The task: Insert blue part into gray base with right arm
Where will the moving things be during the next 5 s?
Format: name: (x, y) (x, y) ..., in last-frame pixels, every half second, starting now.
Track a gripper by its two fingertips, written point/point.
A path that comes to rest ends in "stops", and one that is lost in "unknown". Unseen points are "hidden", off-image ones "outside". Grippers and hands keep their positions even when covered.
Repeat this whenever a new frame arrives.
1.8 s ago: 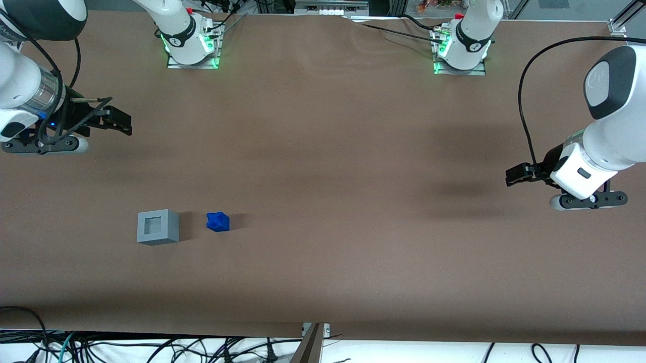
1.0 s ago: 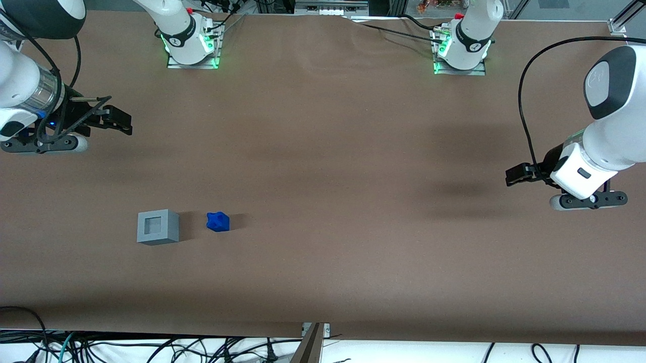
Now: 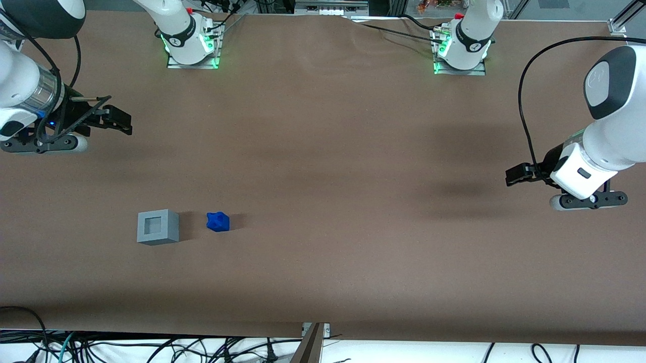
gripper: (91, 133)/(129, 131) (90, 133)/(128, 131) (90, 133)/(128, 131) (90, 133)/(128, 131) (90, 133)/(128, 131) (89, 133)/(128, 131) (89, 133)/(128, 131) (89, 133)/(127, 131) (89, 133)/(127, 131) (89, 133)/(127, 131) (120, 163)/(155, 161)

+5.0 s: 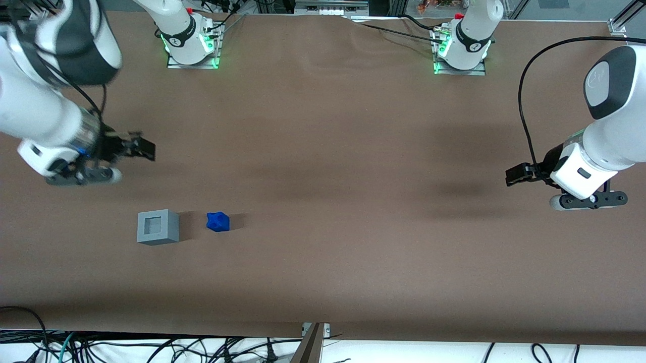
blue part: (218, 222) (218, 222) (218, 222) (218, 222) (215, 222) (179, 221) (142, 220) (144, 220) stops
gripper: (118, 161)/(153, 158) (185, 209)/(214, 208) (197, 219)/(225, 218) (205, 224)/(229, 223) (206, 225)/(221, 224) (158, 224)/(174, 221) (127, 226)/(143, 221) (133, 226)/(149, 222) (135, 227)/(151, 223) (138, 230)/(153, 227) (135, 231)/(157, 227)

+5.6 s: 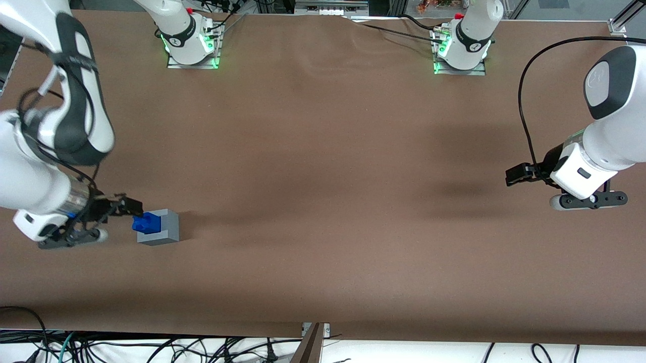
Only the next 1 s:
gripper: (109, 221)/(142, 216) (66, 163)/(105, 156) (68, 161)/(106, 154)

